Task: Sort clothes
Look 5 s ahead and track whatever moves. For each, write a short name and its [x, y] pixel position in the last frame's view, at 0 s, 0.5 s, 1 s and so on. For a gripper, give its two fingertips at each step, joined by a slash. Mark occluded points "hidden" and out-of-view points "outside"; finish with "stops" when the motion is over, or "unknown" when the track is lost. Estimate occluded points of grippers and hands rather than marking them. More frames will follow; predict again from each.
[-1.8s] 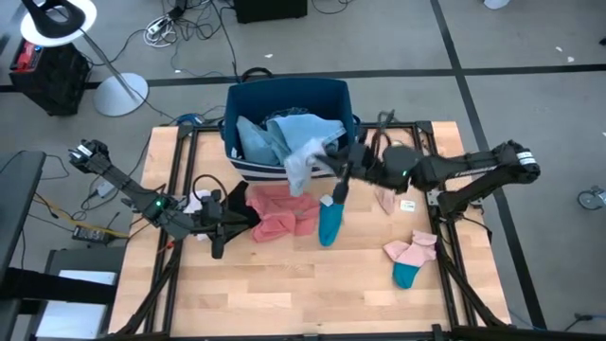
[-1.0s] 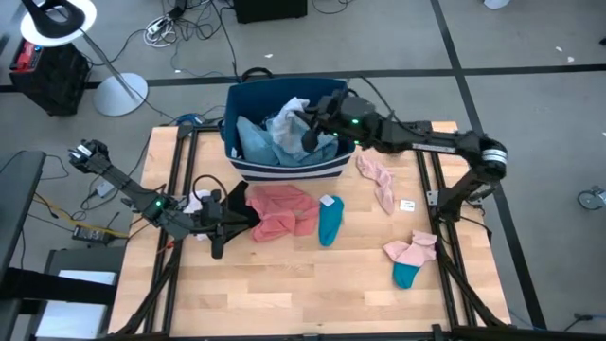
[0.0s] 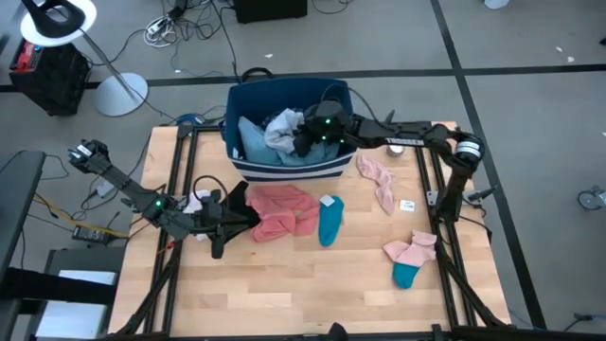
coral pink garment: [281, 211] [281, 211] [281, 211] [281, 211] [281, 211] [281, 211] [281, 211] [278, 211] [274, 213] [280, 211] [287, 185]
robot's right gripper: [292, 132]/[295, 129] [308, 126]/[314, 119] [327, 150]/[330, 141] [326, 203]/[327, 193] [309, 220]/[310, 211] [290, 223]/[291, 214] [283, 224]/[285, 211] [280, 228]/[283, 218] [277, 228]/[277, 228] [286, 206]/[286, 206] [299, 175]/[299, 175]

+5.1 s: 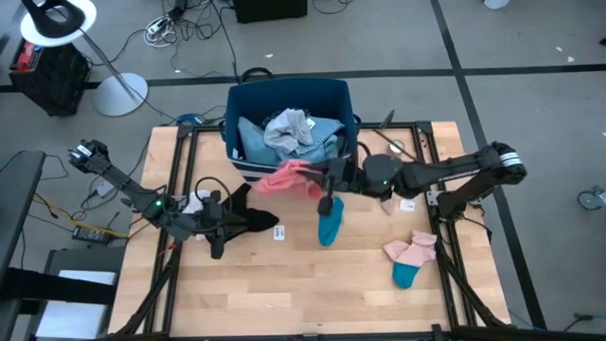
coral pink garment: [289, 179] [289, 145] [304, 111] [290, 117] [288, 128] stops
robot's right gripper: [298, 169]/[299, 169] [302, 117]/[302, 117] [308, 82]/[308, 82] [287, 98]/[287, 98] [278, 123]/[278, 123] [279, 132]/[282, 130] [286, 124]/[292, 117] [310, 136]/[313, 126] [329, 165]/[332, 154] [334, 204]/[337, 193] [337, 226]/[339, 216]

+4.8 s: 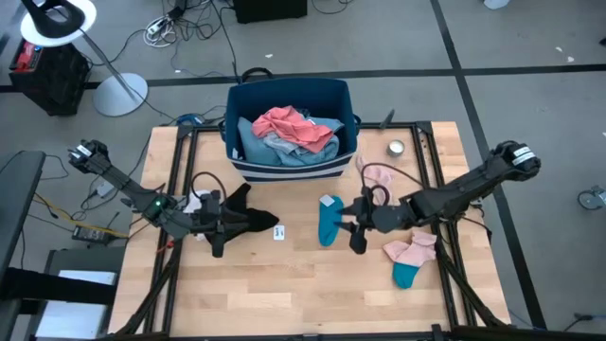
black garment: [244, 212] [244, 212] [244, 212] [252, 216] [266, 224] [278, 191] [290, 158] [302, 125] [311, 125] stops
robot's left gripper: [248, 217]/[249, 224] [246, 219]/[248, 225] [238, 223]/[241, 229] [244, 229]/[244, 230] [255, 227]/[255, 227] [268, 198]/[268, 198] [272, 130]/[272, 130] [287, 112]/[287, 112] [308, 127]/[308, 127] [312, 129]/[314, 131] [308, 127]/[311, 133]
robot's right gripper: [334, 223]/[337, 213] [336, 225]/[338, 216] [335, 225]/[338, 216] [335, 222]/[337, 212] [344, 217]/[345, 210] stops

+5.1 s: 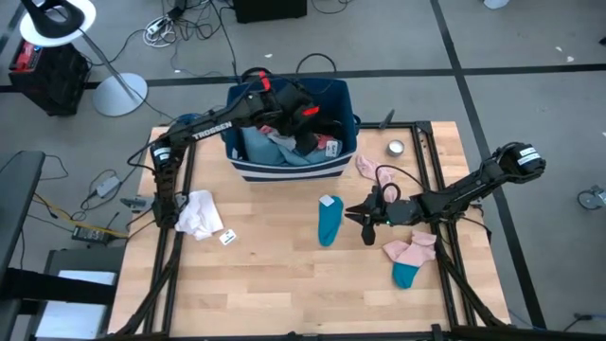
robot's left gripper: [308, 128]/[311, 134] [294, 128]/[296, 133] [253, 153]/[256, 157] [219, 181]/[223, 184] [208, 196]/[212, 199] [209, 198]/[214, 201] [203, 196]/[213, 202] [206, 197]/[216, 203] [211, 211]/[215, 221] [211, 220]/[214, 230] [216, 228]/[217, 229]

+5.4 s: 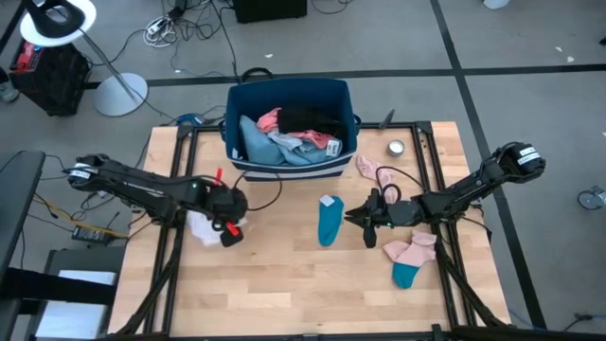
white garment: [211, 224] [267, 217] [293, 168] [299, 134] [291, 119] [287, 137] [289, 142] [287, 146] stops
robot's left gripper: [238, 223]/[238, 223] [261, 199]/[261, 199] [284, 140]/[284, 140] [291, 73]/[291, 73] [269, 83]/[269, 83] [302, 117]/[302, 117] [309, 124]/[309, 124] [301, 137]/[301, 137] [291, 141]/[291, 141] [292, 141]/[296, 144] [292, 139]/[296, 143]

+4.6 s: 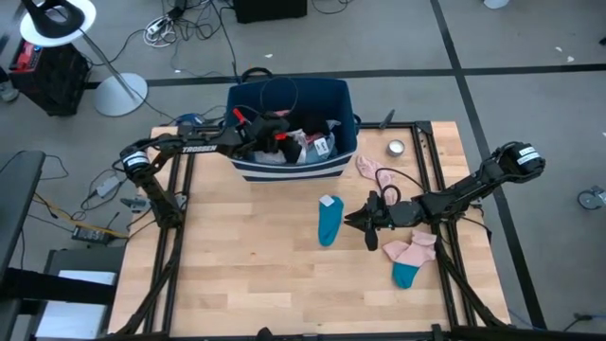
teal sock with tag: [329, 221] [329, 221] [329, 221] [329, 221] [329, 221] [329, 221] [329, 221] [328, 221] [326, 224] [325, 224] [315, 208]
robot's left gripper: [295, 141]/[299, 144] [289, 139]/[293, 143] [276, 149]/[279, 156] [263, 188]/[264, 196] [254, 202]/[254, 210] [251, 206]/[251, 213] [247, 206]/[247, 213] [242, 205]/[241, 212] [238, 203]/[238, 210] [238, 200]/[238, 207] [238, 198]/[238, 205]
robot's right gripper: [345, 222]/[345, 218] [345, 222]/[345, 218] [345, 222]/[346, 218] [346, 222]/[346, 218] [345, 218]/[346, 214] [341, 215]/[343, 208] [330, 214]/[334, 203] [325, 215]/[329, 205] [325, 215]/[325, 214] [322, 211]/[322, 211] [312, 201]/[312, 200]

